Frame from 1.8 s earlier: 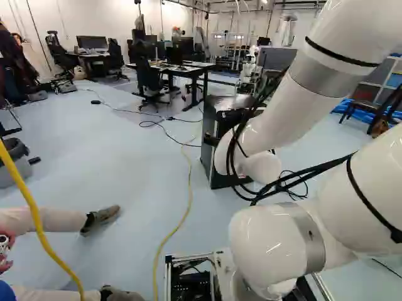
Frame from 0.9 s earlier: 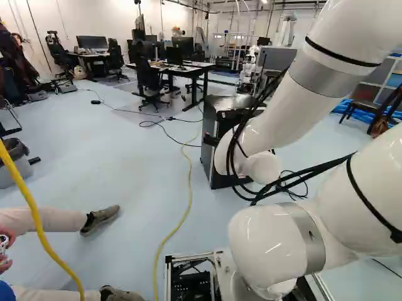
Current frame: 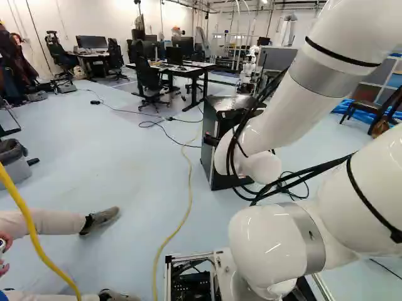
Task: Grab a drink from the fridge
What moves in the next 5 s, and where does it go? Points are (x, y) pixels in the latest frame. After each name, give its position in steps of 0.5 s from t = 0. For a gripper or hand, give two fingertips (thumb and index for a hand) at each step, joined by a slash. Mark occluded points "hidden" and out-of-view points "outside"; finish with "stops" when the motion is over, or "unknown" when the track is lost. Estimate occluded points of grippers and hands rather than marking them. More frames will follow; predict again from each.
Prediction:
black mini fridge door: (240, 148) (241, 150) (242, 151) (242, 153) (242, 155) (242, 156) (242, 156) (241, 156) (239, 157) stops
hand on the left: (3, 262)/(9, 266) (0, 269)/(4, 273) outside outside outside outside outside outside outside outside outside

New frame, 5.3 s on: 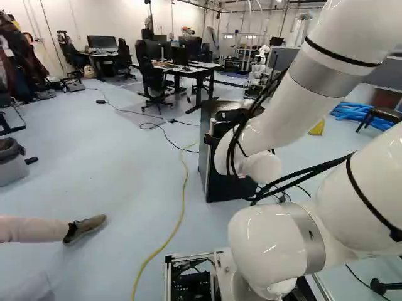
white game controller: hidden hidden hidden hidden (6, 246) (26, 242) (44, 237) (53, 236) (59, 235) stops
hand on the left: outside outside outside outside (6, 252)/(12, 259) (27, 245)/(36, 253) (44, 241)/(52, 249) (54, 239)/(62, 247) (60, 238)/(67, 246) stops
hand on the right: outside outside outside outside (8, 238)/(16, 246) (30, 232)/(40, 240) (48, 227)/(57, 236) (58, 226)/(67, 233) (63, 225)/(73, 231) stops
robot's right gripper: (208, 135)/(235, 134) (208, 135)/(235, 134) (208, 135)/(235, 134) (208, 135)/(235, 134) (207, 133)/(234, 134) (205, 131)/(231, 133) (202, 129)/(228, 133) (200, 128)/(226, 133) (199, 126)/(224, 133) (201, 121)/(226, 130) (207, 120)/(231, 131)

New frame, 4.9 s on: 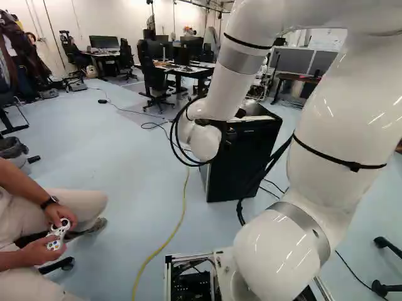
robot's right gripper: (206, 120)/(230, 130) (213, 123)/(237, 133) (216, 125)/(240, 135) (215, 127)/(239, 136) (211, 131)/(235, 139) (207, 133)/(230, 139) (203, 131)/(226, 137) (201, 129)/(224, 136) (203, 127)/(224, 135) (204, 126)/(224, 135) (206, 125)/(225, 136)

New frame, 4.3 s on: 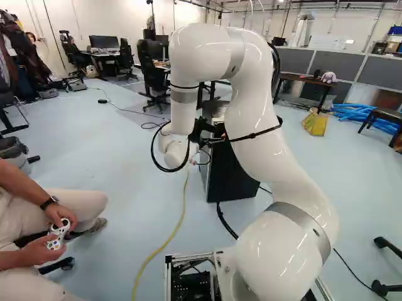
robot's right gripper: (204, 126)/(224, 135) (205, 125)/(225, 135) (207, 126)/(225, 137) (208, 128)/(226, 139) (210, 129)/(227, 141) (210, 128)/(227, 141) (213, 127)/(229, 140) stops

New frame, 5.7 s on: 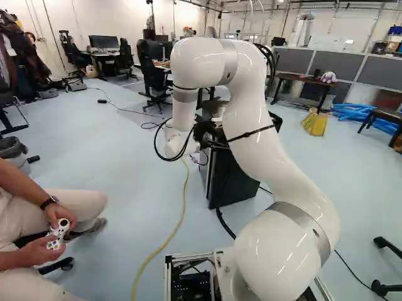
black mini fridge door: (240, 162) (244, 167) (244, 167) (244, 167) (244, 166) (246, 169) (248, 171) (251, 174) (255, 177) (259, 179) (266, 181)
robot's right gripper: (217, 131)/(234, 144) (219, 132)/(235, 146) (221, 134)/(237, 148) (224, 136)/(240, 151) (227, 138)/(242, 154) (231, 140)/(246, 156) (237, 142)/(252, 160) (244, 145)/(259, 165) (254, 150)/(266, 172) (267, 153)/(275, 176) (281, 155)/(283, 178)

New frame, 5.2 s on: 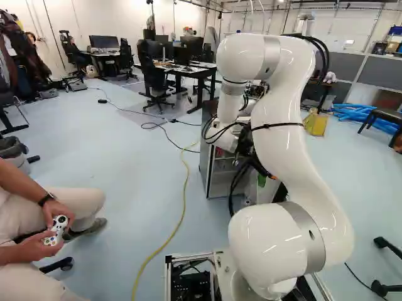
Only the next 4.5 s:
black mini fridge door: (269, 182) (278, 182) (289, 179) (296, 177) stops
robot's right gripper: (286, 155)/(286, 178) (300, 155)/(295, 178) (313, 156)/(303, 177) (320, 156)/(308, 177) (319, 152)/(315, 175) (311, 146)/(320, 168) (302, 141)/(320, 162) (294, 139)/(318, 156) (289, 137)/(315, 152) (283, 136)/(311, 149)

